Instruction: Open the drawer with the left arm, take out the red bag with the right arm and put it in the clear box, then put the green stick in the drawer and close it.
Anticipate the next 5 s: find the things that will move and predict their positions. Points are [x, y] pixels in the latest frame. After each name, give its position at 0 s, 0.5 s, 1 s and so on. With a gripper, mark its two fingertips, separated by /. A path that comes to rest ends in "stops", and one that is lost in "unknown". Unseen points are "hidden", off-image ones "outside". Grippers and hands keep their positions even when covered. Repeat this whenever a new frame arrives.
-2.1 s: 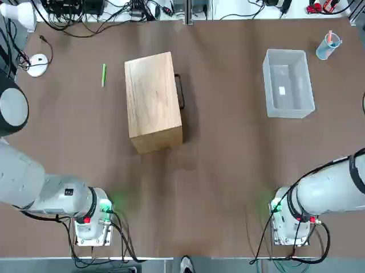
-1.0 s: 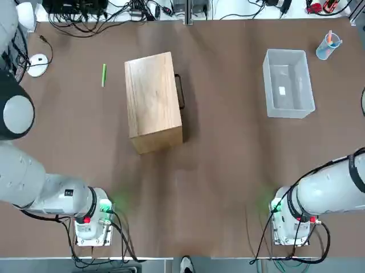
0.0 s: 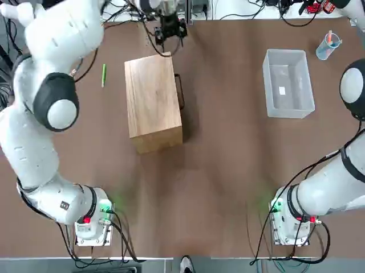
wooden drawer with black handle: [159, 98] [159, 98] [159, 98] [159, 98] [159, 98] [160, 98] [164, 97] [169, 96] [173, 96] stops
left gripper: [182, 46]/[163, 51] [199, 68]/[182, 72] [201, 80]/[185, 83] [197, 88]/[182, 90] [194, 92]/[182, 94] [194, 92]/[183, 93] [200, 93]/[188, 94] [205, 95]/[192, 94] [210, 96]/[196, 94] [216, 97]/[202, 96] [218, 95]/[203, 95]

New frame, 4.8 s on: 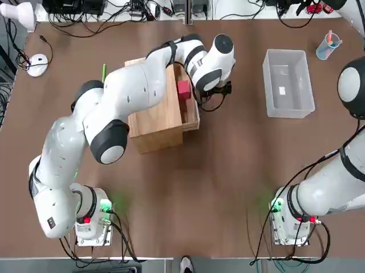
left gripper: [220, 98]/[205, 97] [216, 90]/[201, 92] [214, 92]/[200, 93] [210, 78]/[194, 81] [186, 56]/[168, 60] [146, 44]/[127, 48] [120, 46]/[103, 49] [111, 57]/[95, 59] [105, 66]/[90, 68] [103, 71]/[88, 71] [106, 73]/[92, 73]
right gripper: [297, 15]/[285, 6] [291, 16]/[280, 8] [272, 23]/[259, 12] [264, 25]/[250, 12] [252, 30]/[239, 14] [221, 52]/[213, 34] [198, 79]/[193, 62] [190, 91]/[185, 75] [186, 96]/[182, 81] [185, 95]/[181, 82] [184, 93]/[181, 83]

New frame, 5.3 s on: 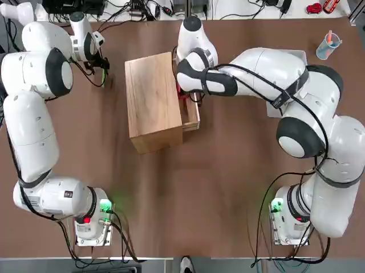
wooden drawer with black handle: [176, 95] [179, 94] [183, 93] stops
red bag: [183, 89] [191, 79] [198, 69] [215, 56] [246, 42] [275, 40] [287, 59] [290, 75] [288, 83] stops
green stick: [104, 75] [101, 72] [97, 69] [96, 61] [109, 50] [139, 46] [169, 57] [186, 74] [192, 85] [196, 89] [197, 89]
left gripper: [108, 75]/[94, 75] [104, 71]/[94, 71] [100, 66]/[94, 66] [98, 58]/[94, 58] [111, 47]/[107, 48] [141, 43]/[137, 44] [172, 55]/[167, 56] [188, 71]/[183, 72] [193, 76]/[183, 77] [183, 56]/[167, 59] [148, 28]/[129, 33]
right gripper: [184, 92]/[181, 83] [191, 82]/[188, 72] [199, 71]/[195, 61] [217, 57]/[211, 47] [251, 42]/[243, 33] [281, 38]/[272, 32] [292, 57]/[283, 52] [295, 73]/[287, 68] [294, 81]/[284, 76] [297, 75]/[284, 70] [289, 63]/[275, 59]

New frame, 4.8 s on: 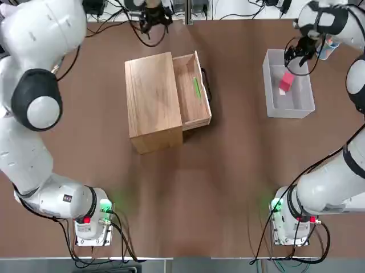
wooden drawer with black handle: [185, 93] [185, 93] [185, 93] [185, 93] [185, 93] [183, 93] [175, 95] [167, 97] stops
left gripper: [168, 32]/[149, 39] [117, 22]/[97, 24] outside outside outside outside outside outside outside outside outside
right gripper: [300, 66]/[286, 61] [272, 58]/[260, 54] [232, 72]/[225, 62] [213, 81]/[209, 69] [209, 84]/[206, 74] [204, 87]/[202, 78] [193, 88]/[191, 79] [183, 89]/[181, 81] [184, 77]/[181, 68] [194, 67]/[192, 57] [189, 79]/[187, 70]

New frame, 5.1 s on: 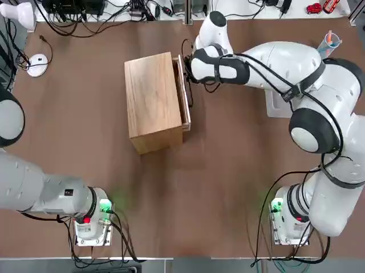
wooden drawer with black handle: [167, 97] [160, 98] stops
right gripper: [188, 81]/[186, 72] [180, 88]/[178, 80] [183, 82]/[181, 72] [195, 62]/[193, 50] [226, 41]/[223, 28] [270, 25]/[259, 20] [298, 11]/[286, 5] outside outside outside outside

